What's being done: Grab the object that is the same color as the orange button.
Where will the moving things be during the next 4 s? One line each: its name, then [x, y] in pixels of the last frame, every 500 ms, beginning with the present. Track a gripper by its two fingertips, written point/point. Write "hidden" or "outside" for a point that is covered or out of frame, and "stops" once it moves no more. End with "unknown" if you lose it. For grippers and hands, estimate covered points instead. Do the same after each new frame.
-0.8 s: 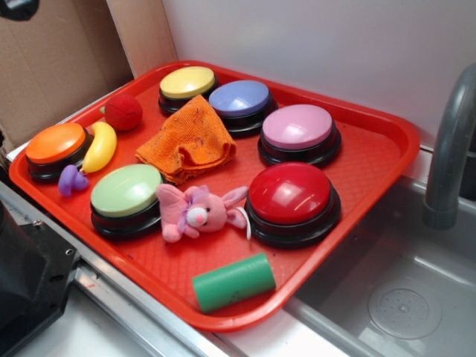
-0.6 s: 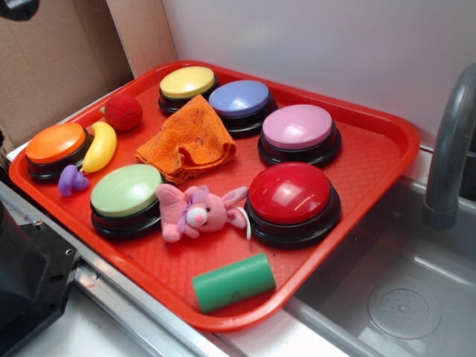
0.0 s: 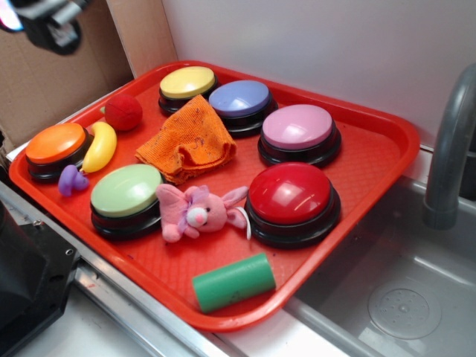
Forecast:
orange cloth: [188, 141] [188, 141] [188, 141] [188, 141] [188, 142] [188, 143] [175, 125] [158, 103] [141, 80]
robot's right gripper: [28, 34]/[71, 50] [89, 73]/[136, 89] [119, 100]/[165, 120] [137, 115]/[179, 134] [143, 130]/[181, 145] [159, 135]/[181, 145] [166, 138]/[178, 143] [147, 110]/[160, 114] [121, 48]/[137, 49]

